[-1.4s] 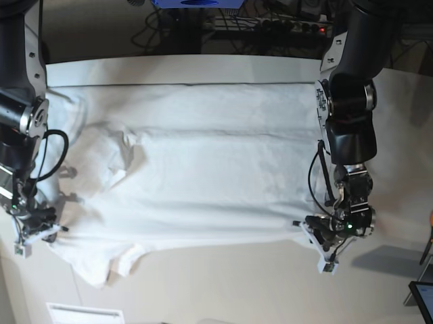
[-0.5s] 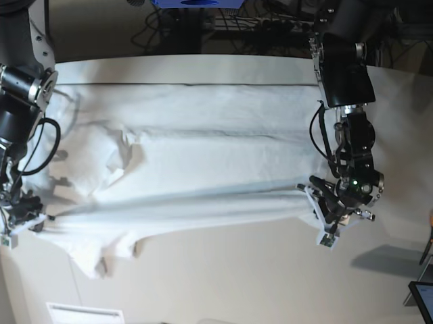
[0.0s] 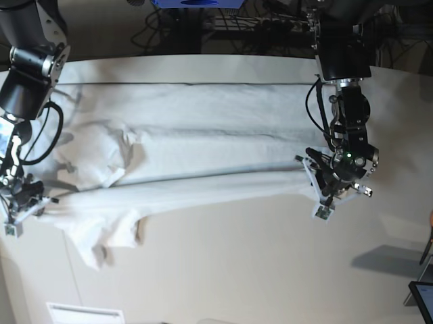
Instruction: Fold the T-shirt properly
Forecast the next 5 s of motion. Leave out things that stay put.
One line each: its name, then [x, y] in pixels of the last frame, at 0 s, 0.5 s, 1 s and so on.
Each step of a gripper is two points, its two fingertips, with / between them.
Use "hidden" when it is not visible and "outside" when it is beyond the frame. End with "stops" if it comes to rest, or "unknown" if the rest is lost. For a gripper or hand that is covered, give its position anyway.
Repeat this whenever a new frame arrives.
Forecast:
white T-shirt: [169, 153] [168, 150] [168, 147] [167, 144] [167, 142] [167, 142] [168, 142] [168, 142] [169, 141] [172, 139] [176, 134]
robot's left gripper: [322, 184]/[319, 183] [322, 168]/[320, 167] [316, 167]/[315, 166] [315, 169]/[314, 168] [318, 168]/[316, 167] [318, 169]/[316, 168] [317, 169]/[315, 168] [315, 168]/[313, 167] [315, 170]/[313, 169] [316, 177]/[314, 175] [315, 175]/[313, 173]
robot's right gripper: [42, 214]/[40, 213] [49, 201]/[47, 200] [46, 190]/[44, 190] [38, 187]/[27, 181] [8, 208]/outside [85, 243]/[71, 241] [94, 242]/[77, 242] [99, 233]/[82, 233] [91, 233]/[89, 233] [81, 231]/[79, 231] [76, 204]/[75, 204]

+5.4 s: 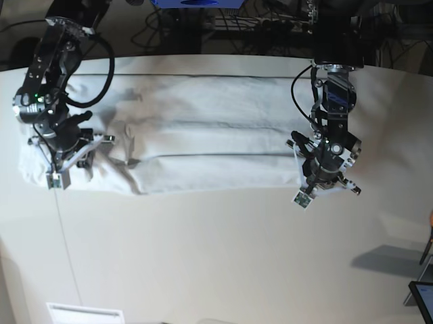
white T-shirt: [178, 132] [179, 130] [179, 126] stops
robot's left gripper: [315, 175]/[313, 173] [317, 174]/[316, 173] [318, 178]/[317, 177] [327, 172]/[325, 170] [324, 158]/[322, 157] [311, 146]/[309, 144] [303, 144]/[302, 142] [298, 149]/[297, 147] [295, 143]/[294, 141] [275, 145]/[270, 136] [275, 124]/[271, 115]
robot's right gripper: [92, 165]/[90, 165] [106, 131]/[104, 131] [95, 123]/[93, 123] [96, 126]/[95, 126] [99, 124]/[97, 124] [99, 124]/[97, 124] [96, 125]/[94, 125] [97, 123]/[96, 123] [97, 123]/[96, 123] [98, 126]/[97, 125] [98, 127]/[96, 127]

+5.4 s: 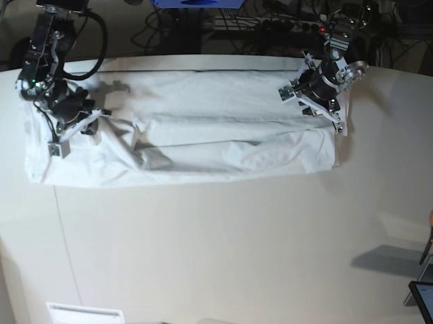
white T-shirt: [181, 126] [180, 136] [179, 142] stops
robot's left gripper: [310, 109]/[307, 100] [320, 146]/[316, 138] [312, 146]/[308, 139] [313, 146]/[309, 138] [313, 146]/[309, 138] [314, 164]/[309, 156] [336, 176]/[336, 176] [326, 187]/[326, 187] [313, 177]/[313, 177] [328, 183]/[328, 183] [408, 183]/[398, 182]
robot's right gripper: [98, 130]/[96, 130] [88, 143]/[86, 143] [92, 131]/[90, 131] [81, 126]/[79, 126] [94, 123]/[76, 120] [52, 138]/[34, 132] [75, 138]/[75, 138] [126, 139]/[125, 139] [123, 145]/[123, 145] [113, 143]/[112, 143] [113, 143]/[113, 143]

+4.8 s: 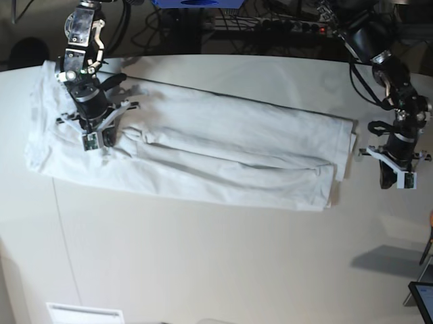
white T-shirt: [179, 141] [179, 141] [179, 141] [178, 141] [177, 141] [177, 143] [164, 141] [150, 138] [140, 136] [136, 136] [135, 136]
robot's left gripper: [378, 183]/[378, 183] [400, 175]/[383, 174] [359, 174]/[345, 174] [339, 169]/[326, 170] [312, 172]/[309, 172] [316, 182]/[312, 181] [285, 185]/[281, 183] [235, 178]/[232, 176] [203, 164]/[199, 162] [190, 163]/[187, 160] [164, 164]/[153, 151]

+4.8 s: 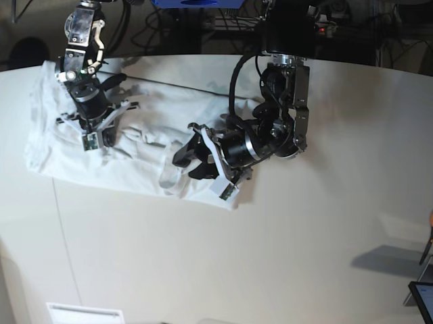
robot's left gripper: [189, 166]/[176, 155] [172, 176]/[162, 163] [219, 168]/[219, 167] [221, 152]/[221, 152] [263, 178]/[263, 178] [339, 160]/[338, 160] [342, 151]/[342, 150] [341, 151]/[341, 151] [327, 149]/[327, 149] [308, 146]/[307, 146] [303, 143]/[303, 143]
robot's right gripper: [113, 143]/[113, 143] [113, 143]/[112, 143] [113, 143]/[112, 143] [111, 145]/[111, 145] [120, 168]/[108, 170] [204, 163]/[202, 165] [201, 166]/[198, 168] [172, 173]/[170, 174] [149, 176]/[146, 178] [75, 155]/[72, 156] [23, 140]/outside

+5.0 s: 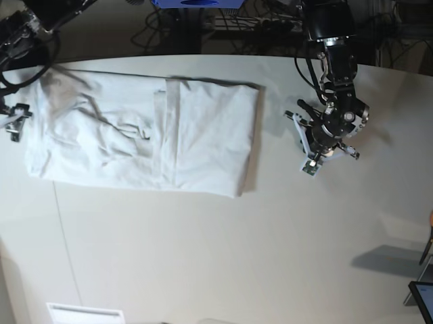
white T-shirt: [141, 132] [141, 132] [141, 132] [141, 132] [141, 132] [141, 132] [125, 138] [132, 149] [146, 150] [157, 149] [162, 148]
robot's left gripper: [303, 143]/[303, 143] [273, 144]/[273, 144] [290, 141]/[290, 141] [283, 142]/[283, 142] [275, 143]/[275, 143] [260, 142]/[260, 141] [224, 141]/[223, 141] [212, 149]/[212, 149] [211, 156]/[211, 156] stops
robot's right gripper: [23, 140]/outside [33, 131]/[16, 123] [30, 128]/[16, 119] [65, 138]/[51, 132] [68, 127]/[58, 123] [68, 124]/[67, 123] [60, 147]/[58, 147] [88, 167]/[86, 167] [129, 158]/[127, 159] [152, 147]/[149, 147] [162, 144]/[159, 144]

